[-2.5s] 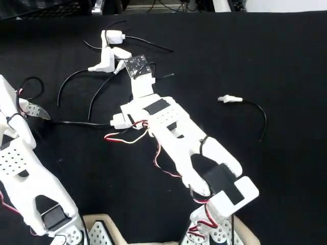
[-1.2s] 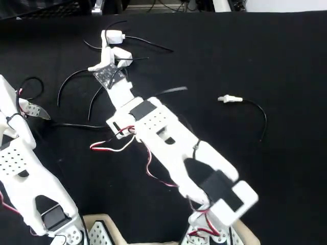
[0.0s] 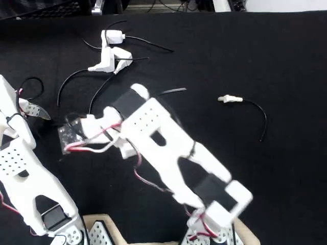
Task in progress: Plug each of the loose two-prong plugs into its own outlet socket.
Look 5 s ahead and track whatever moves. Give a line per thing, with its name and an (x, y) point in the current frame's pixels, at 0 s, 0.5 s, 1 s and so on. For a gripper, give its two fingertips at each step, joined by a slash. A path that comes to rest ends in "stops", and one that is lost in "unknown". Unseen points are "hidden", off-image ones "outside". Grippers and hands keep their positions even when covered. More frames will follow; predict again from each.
white joined plug and socket: (105, 62) (105, 62) (105, 62) (105, 62) (105, 62) (101, 61) (98, 62) hidden hidden (97, 63) (97, 63)
right gripper: (111, 134)/(117, 118) (111, 128)/(114, 111) (115, 125)/(117, 110) (120, 121)/(120, 109) (112, 78)/(112, 65) (107, 63)/(108, 50) (105, 63)/(106, 49) (95, 56)/(92, 33) (146, 54)/(146, 32) (210, 58)/(213, 41) (247, 80)/(252, 63)

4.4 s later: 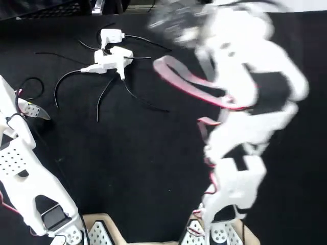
white two-prong plug with black cord: hidden (233, 99) (233, 99) (233, 99) (233, 93) (189, 70) (130, 90) (94, 115) (93, 124) stops
left gripper: (51, 119)/(41, 138) (51, 119)/(41, 138) (50, 120)/(41, 138) (50, 120)/(41, 138) (50, 120)/(40, 138) (50, 120)/(41, 138) (50, 119)/(41, 138) (50, 119)/(39, 140) (49, 119)/(36, 142) (49, 119)/(36, 142) outside
right gripper: (200, 54)/(203, 36) (247, 78)/(253, 60) (244, 89)/(248, 74) (240, 100)/(242, 87) (238, 97)/(239, 89) (195, 74)/(196, 66) (136, 94)/(137, 86) (98, 120)/(100, 111) (100, 109)/(104, 96) (121, 73)/(128, 61) (160, 65)/(170, 59)

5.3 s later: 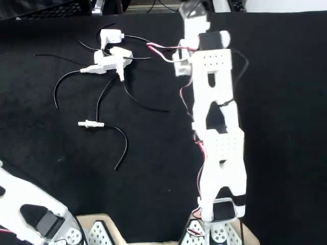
white outlet socket with black cord: hidden hidden hidden hidden hidden hidden hidden (153, 134) (157, 134) (164, 134) (169, 134)
left gripper: outside outside outside outside outside outside outside (156, 128)/(167, 129) (156, 120)/(166, 118) (155, 106)/(165, 101) (147, 97)/(150, 92)
right gripper: (183, 60)/(195, 57) (179, 69)/(189, 67) (177, 73)/(187, 71) (177, 73)/(187, 71) (191, 68)/(202, 67) outside outside outside outside outside (312, 102)/(320, 106)

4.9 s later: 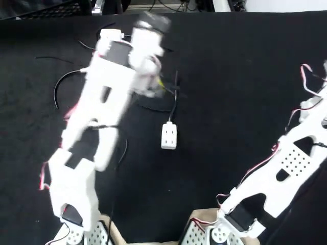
white two-prong plug with black cord: (93, 124) (93, 124) (93, 124) (93, 124) (87, 126) (87, 128) (93, 128) (91, 133) (95, 129) (99, 126) hidden
left gripper: (155, 95)/(163, 88) (115, 105)/(98, 111) (105, 113)/(86, 123) (101, 121)/(88, 132) (91, 125)/(82, 135) (89, 125)/(82, 133) (96, 124)/(89, 128) (94, 128)/(86, 132) (99, 125)/(91, 129) (103, 121)/(96, 126) (112, 108)/(112, 109)
right gripper: (316, 102)/(323, 106) (298, 103)/(305, 107) (294, 104)/(301, 107) (293, 104)/(300, 108) (293, 104)/(300, 108) (293, 104)/(300, 108) (293, 104)/(300, 108) (293, 104)/(300, 108) (293, 104)/(300, 107) (293, 104)/(300, 107) (256, 91)/(263, 93)

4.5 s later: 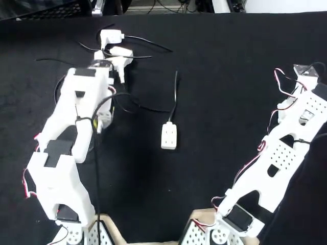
white two-prong plug with black cord: (99, 126) hidden hidden hidden hidden (121, 122) (127, 121) (134, 120) hidden hidden (136, 127)
white joined plug and socket: (112, 64) hidden hidden hidden hidden (106, 74) stops
left gripper: (103, 121)/(96, 126) (112, 108)/(112, 109) (120, 95)/(127, 93) (119, 103)/(127, 103) (118, 110)/(127, 113) (118, 118)/(127, 122) (124, 117)/(135, 121) (130, 117)/(143, 119) (133, 117)/(145, 120) (134, 120)/(145, 124) (133, 122)/(144, 127)
right gripper: (293, 104)/(300, 107) (256, 91)/(263, 93) (219, 78)/(226, 78) (204, 72)/(211, 72) (189, 67)/(196, 66) (175, 61)/(181, 60) (163, 81)/(169, 78) (151, 100)/(156, 96) (138, 111)/(143, 107) (134, 113)/(139, 108) (135, 109)/(140, 105)

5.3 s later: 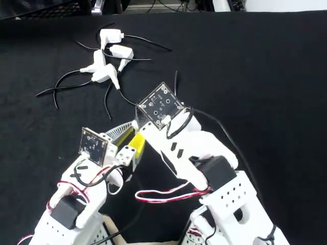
white two-prong plug with black cord: (136, 126) (128, 118) (125, 117) hidden hidden hidden hidden (124, 122) (132, 130) (134, 133) (131, 133)
left gripper: (133, 121)/(143, 127) (123, 118)/(134, 121) (120, 116)/(130, 119) (127, 123)/(137, 126) (131, 127)/(142, 131) (127, 123)/(137, 127) (122, 120)/(131, 123) (120, 119)/(129, 122) (129, 125)/(138, 131) (131, 129)/(140, 134) (129, 128)/(137, 132)
right gripper: (136, 107)/(141, 104) (137, 107)/(142, 104) (143, 106)/(147, 103) (134, 111)/(138, 107) (128, 114)/(131, 110) (131, 114)/(134, 110) (133, 114)/(137, 111) (138, 114)/(142, 110) (136, 107)/(140, 102) (138, 100)/(142, 96) (141, 98)/(145, 94)

